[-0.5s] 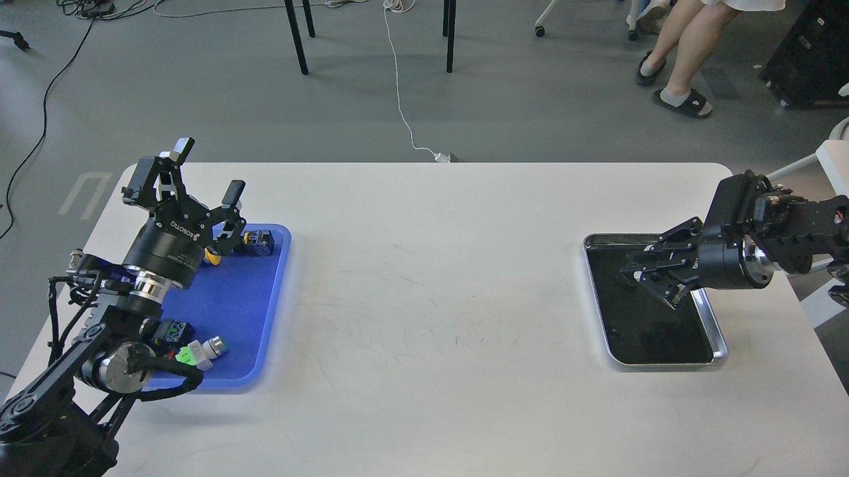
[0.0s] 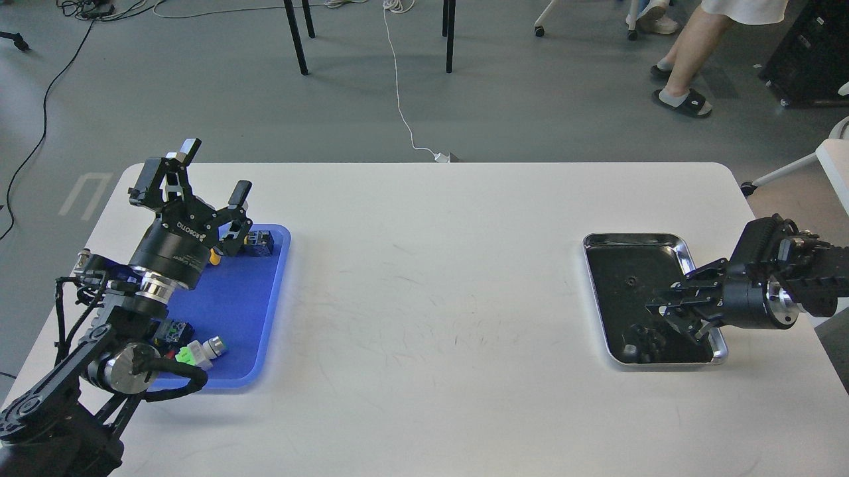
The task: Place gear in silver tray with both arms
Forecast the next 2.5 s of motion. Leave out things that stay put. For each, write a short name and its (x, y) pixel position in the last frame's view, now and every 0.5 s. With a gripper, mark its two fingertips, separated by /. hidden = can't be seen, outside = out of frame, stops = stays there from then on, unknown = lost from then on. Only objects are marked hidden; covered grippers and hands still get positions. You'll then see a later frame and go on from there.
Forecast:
small black gear: (651, 307) (661, 325) stops
robot's left gripper: (194, 143)/(243, 181) (193, 142)/(243, 180) (192, 141)/(242, 179) (197, 144)/(247, 182) (216, 154)/(267, 190) (228, 159)/(275, 197)
robot's right gripper: (652, 309)/(656, 300) (652, 326)/(661, 308) (628, 305)/(653, 267) (593, 119)/(615, 143) (660, 80)/(623, 133) (655, 130)/(611, 177)

